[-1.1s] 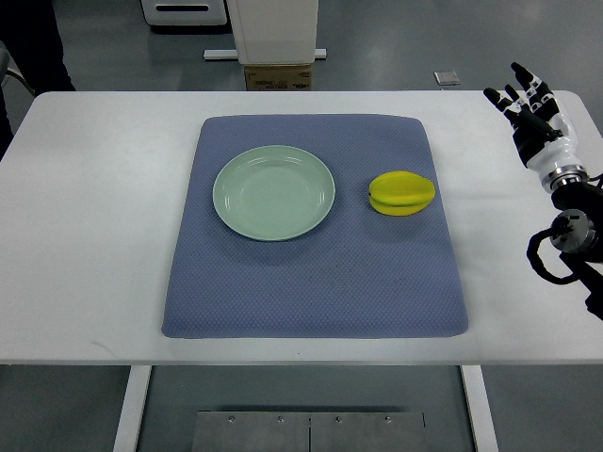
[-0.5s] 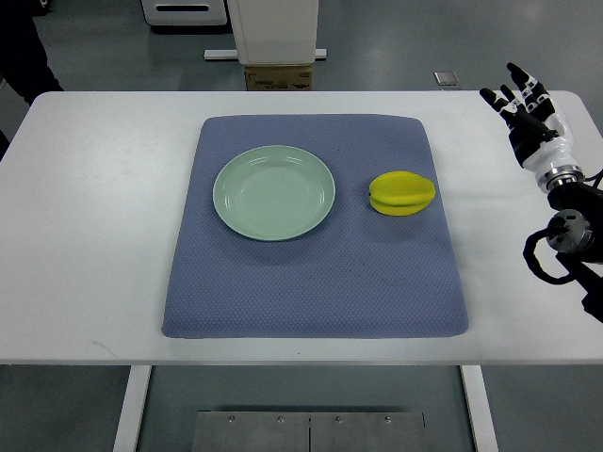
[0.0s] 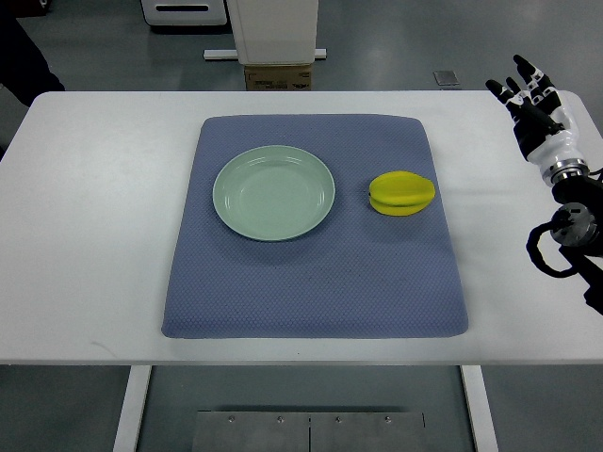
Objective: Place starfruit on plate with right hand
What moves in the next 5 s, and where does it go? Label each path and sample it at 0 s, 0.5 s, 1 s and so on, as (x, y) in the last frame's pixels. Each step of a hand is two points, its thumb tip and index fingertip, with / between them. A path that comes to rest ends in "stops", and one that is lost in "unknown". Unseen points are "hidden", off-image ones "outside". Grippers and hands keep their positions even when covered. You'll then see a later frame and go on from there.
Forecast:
yellow starfruit: (401, 193) (401, 193) (401, 193) (401, 193) (401, 193) (399, 195) (396, 198) (392, 201) (393, 180) (397, 145) (321, 173)
right robot hand: (488, 83)/(516, 57) (465, 104)/(488, 64) (443, 125)/(460, 70) (420, 146)/(432, 77) (409, 194)/(400, 136) (403, 213)/(386, 164) (399, 212)/(385, 171) (396, 212)/(383, 178) (394, 190)/(386, 156) (399, 155)/(394, 120) (323, 167)/(316, 134)

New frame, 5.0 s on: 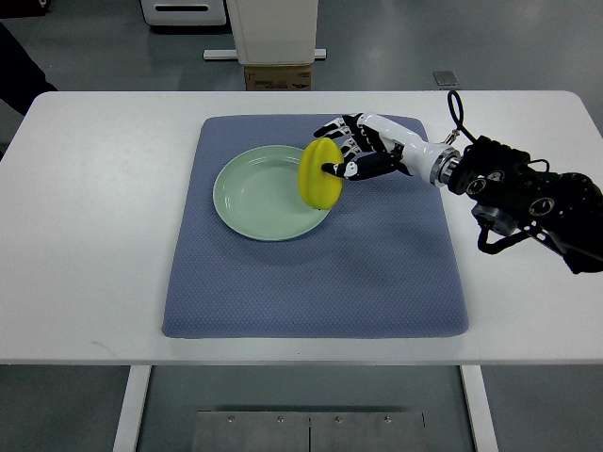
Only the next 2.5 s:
yellow starfruit: (320, 173) (296, 174) (290, 179) (290, 184) stops
right robot hand: (322, 168)/(315, 134) (296, 168)/(289, 136) (292, 170)/(285, 135) (319, 165)/(315, 129) (360, 153)/(365, 119) (400, 141)/(414, 109)

